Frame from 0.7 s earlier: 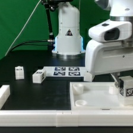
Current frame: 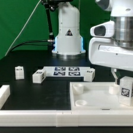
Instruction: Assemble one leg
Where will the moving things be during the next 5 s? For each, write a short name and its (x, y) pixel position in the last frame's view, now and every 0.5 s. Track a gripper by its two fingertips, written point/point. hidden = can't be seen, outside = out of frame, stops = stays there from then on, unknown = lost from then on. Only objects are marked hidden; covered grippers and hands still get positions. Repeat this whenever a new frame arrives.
gripper: (122, 85)/outside (124, 85)/(132, 89) (118, 85)/outside (115, 87)/outside (119, 88)/outside (122, 87)/outside (122, 85)/outside (124, 85)/(132, 88) (116, 85)/outside (114, 87)/outside (116, 89)/outside

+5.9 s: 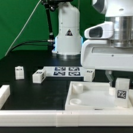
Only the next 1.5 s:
white table leg with tags: (122, 93) (119, 93) (116, 92) (116, 92)
white square tabletop: (99, 97) (96, 97) (94, 96) (94, 96)
gripper: (119, 87)/(132, 88) (111, 86)/(122, 89) (104, 85)/(128, 91) (104, 85)/(128, 91)

